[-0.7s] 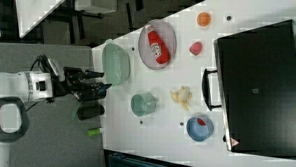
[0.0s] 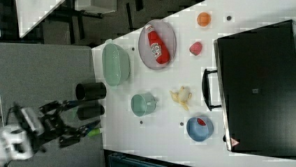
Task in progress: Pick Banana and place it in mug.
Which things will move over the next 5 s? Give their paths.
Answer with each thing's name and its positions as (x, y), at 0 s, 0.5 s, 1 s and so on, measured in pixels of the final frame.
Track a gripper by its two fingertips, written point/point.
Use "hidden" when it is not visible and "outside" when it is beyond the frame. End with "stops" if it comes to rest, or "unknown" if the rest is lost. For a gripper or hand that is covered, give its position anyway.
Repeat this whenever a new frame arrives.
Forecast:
peeled yellow toy banana: (182, 96) (182, 96) (182, 96) (181, 96) (173, 97) (164, 97) (147, 101) (119, 110) (117, 111) (118, 112) (132, 109)
black two-finger gripper: (83, 102)/(100, 121) (114, 97)/(129, 114) (146, 92)/(158, 107) (172, 87)/(183, 101) (165, 90)/(175, 101) (158, 92)/(167, 100) (141, 97)/(149, 103) (113, 105)/(122, 111) (112, 107)/(119, 112) (114, 108)/(120, 113) (126, 105)/(131, 113)

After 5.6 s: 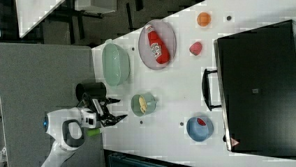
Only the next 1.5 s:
black two-finger gripper: (121, 100)/(128, 115) (99, 94)/(104, 115) (96, 94)/(103, 117) (100, 96)/(110, 120)

